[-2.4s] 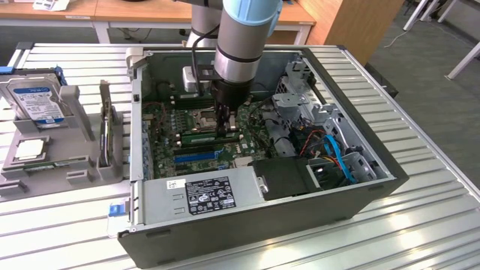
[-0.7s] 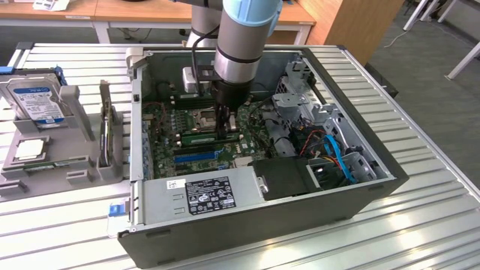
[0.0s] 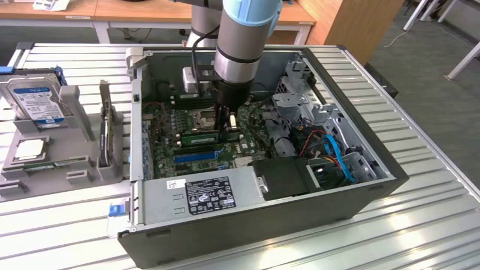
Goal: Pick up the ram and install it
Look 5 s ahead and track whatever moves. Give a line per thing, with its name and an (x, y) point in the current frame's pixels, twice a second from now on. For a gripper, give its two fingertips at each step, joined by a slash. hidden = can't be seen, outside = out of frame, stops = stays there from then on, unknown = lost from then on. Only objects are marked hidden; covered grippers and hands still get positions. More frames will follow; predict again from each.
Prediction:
black robot gripper: (223, 141)/(218, 130) (223, 140)/(218, 128) (223, 138)/(218, 126) (223, 135)/(219, 123) (224, 132)/(219, 121) (224, 130)/(220, 118) (225, 127)/(220, 114) (225, 124)/(220, 111) (226, 120)/(221, 107) (227, 117)/(221, 104) (227, 115)/(221, 101)

